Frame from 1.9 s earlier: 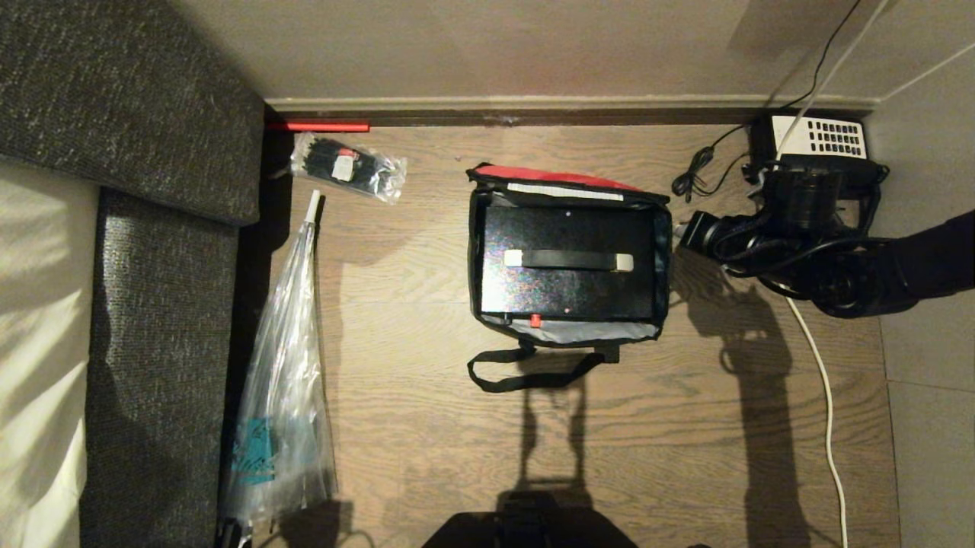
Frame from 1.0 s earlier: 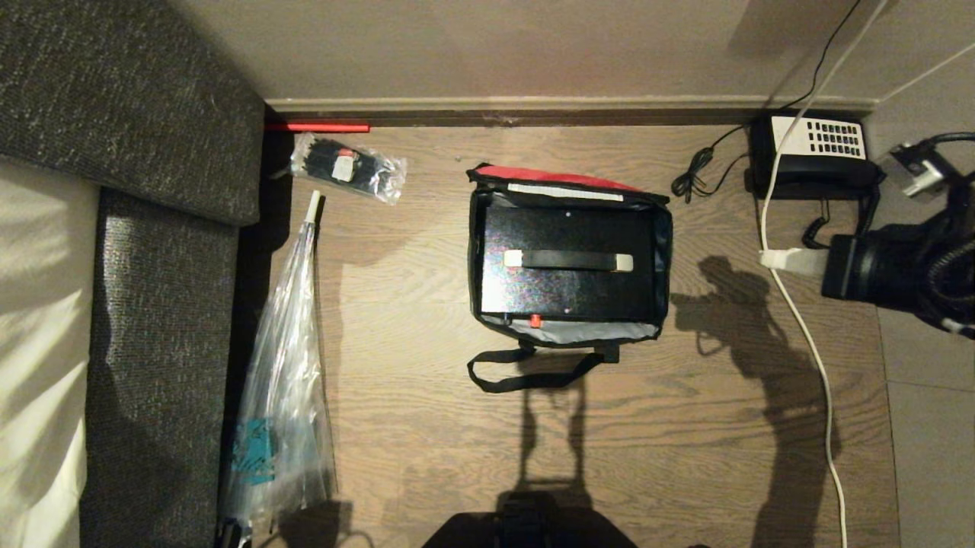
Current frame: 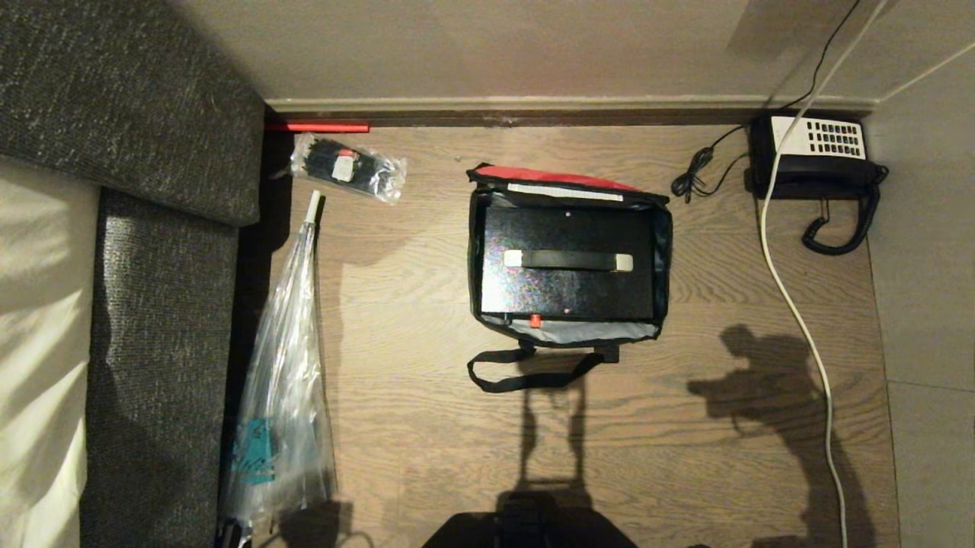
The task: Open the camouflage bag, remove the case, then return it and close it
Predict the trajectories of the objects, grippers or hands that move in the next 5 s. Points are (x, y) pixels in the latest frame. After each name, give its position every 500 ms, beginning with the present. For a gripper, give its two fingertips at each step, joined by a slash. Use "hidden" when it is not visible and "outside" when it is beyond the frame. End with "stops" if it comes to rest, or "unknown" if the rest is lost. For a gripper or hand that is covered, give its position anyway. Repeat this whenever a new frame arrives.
camouflage bag with red-lined lid: (568, 260) (568, 260) (569, 266) (570, 283) stops
robot's right gripper: outside outside outside outside outside (917, 386)/(918, 386) (897, 401)/(898, 401) (895, 404)/(896, 404) (890, 403)/(891, 402) (802, 332)/(808, 333) (691, 246)/(718, 268)

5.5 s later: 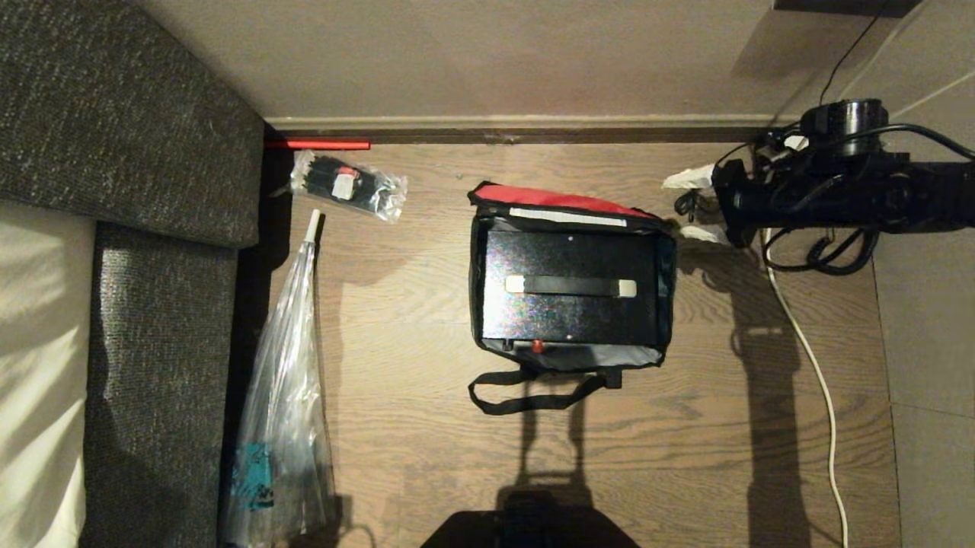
camouflage bag with red-lined lid: (570, 283) (570, 283) (570, 283) (570, 283) (570, 283) (571, 280) (571, 279) (571, 278) (573, 268) stops
robot's right gripper: (665, 163)/(684, 208) (666, 164)/(678, 218) (660, 157)/(665, 215) (652, 150)/(652, 208) (644, 142)/(643, 199) (645, 133)/(643, 190) (646, 128)/(644, 186) (646, 129)/(644, 185) (643, 152)/(643, 166) (646, 151)/(646, 154) (647, 142)/(647, 145)

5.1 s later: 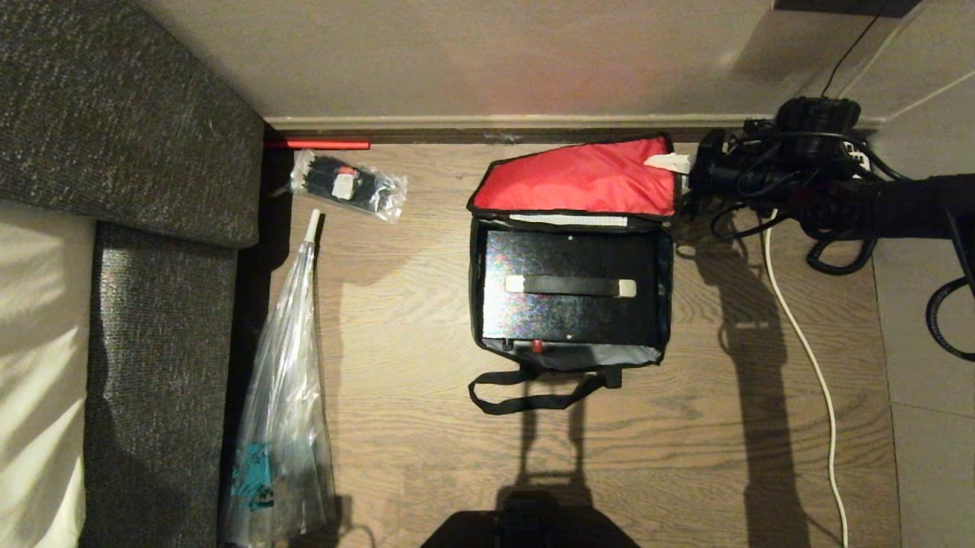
camouflage bag with red-lined lid: (573, 260) (573, 263) (573, 265) (572, 269) (570, 277) stops
robot's right gripper: (647, 141)/(647, 144) (646, 143)/(646, 147) (645, 160)/(645, 163) (644, 154)/(645, 171) (644, 150)/(647, 190) (662, 184)/(662, 186) (670, 189)/(670, 191) (668, 185)/(669, 193) (672, 181)/(676, 215) (697, 199)/(702, 227) (676, 216)/(676, 217)

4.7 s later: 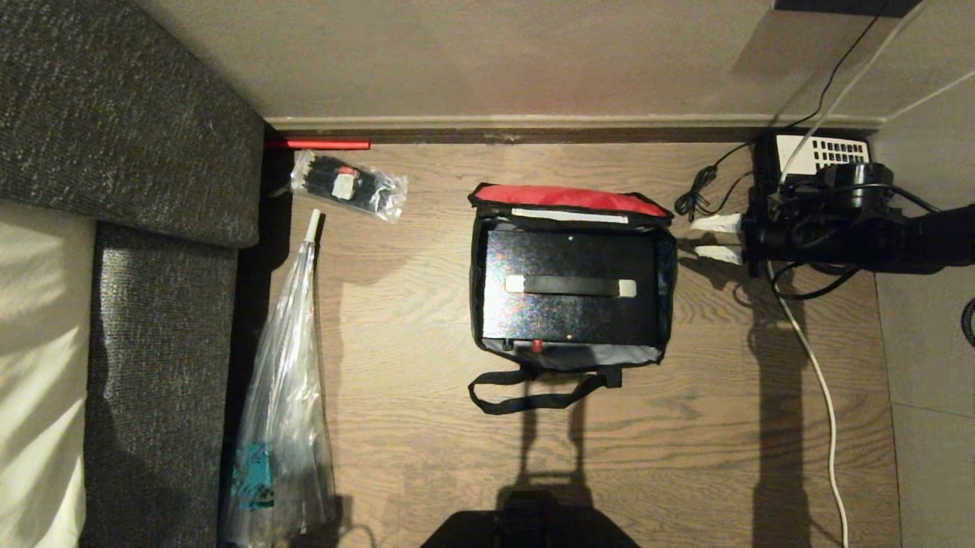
camouflage bag with red-lined lid: (571, 282) (571, 282) (571, 282) (571, 281) (572, 274) (573, 261) (577, 238) (581, 234) (583, 242) (583, 252) (581, 264)
robot's right gripper: (695, 208)/(699, 228) (666, 216)/(667, 217) (653, 210)/(653, 211) (647, 202)/(648, 203) (648, 176)/(648, 177) (653, 149)/(653, 150) (665, 115)/(664, 117) (674, 113)/(674, 114) (691, 137)/(690, 139) (721, 147)/(720, 149) (738, 152)/(737, 154)

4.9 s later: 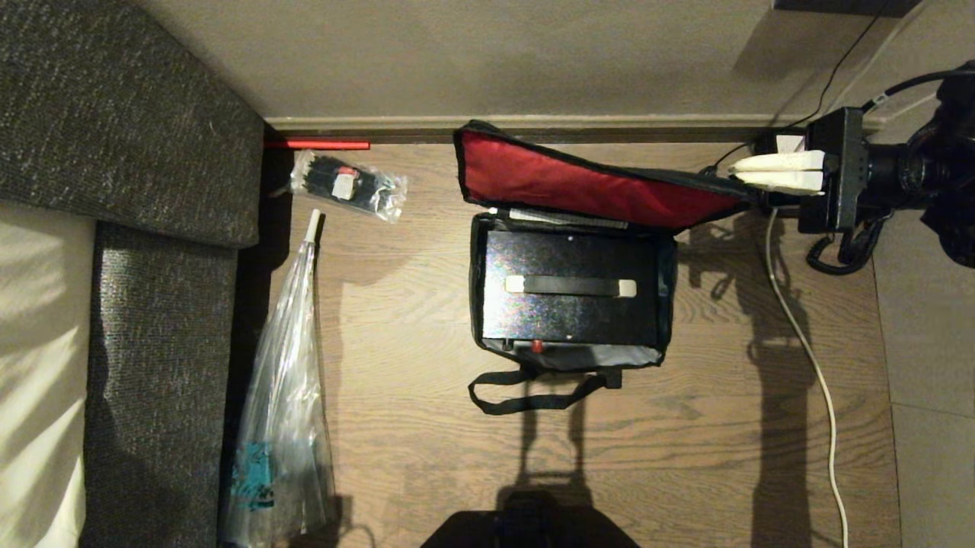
camouflage bag with red-lined lid: (582, 260) (577, 282) (570, 291) stops
robot's right gripper: (735, 151)/(735, 154) (758, 172)/(757, 175) (822, 119)/(821, 122) outside outside stops

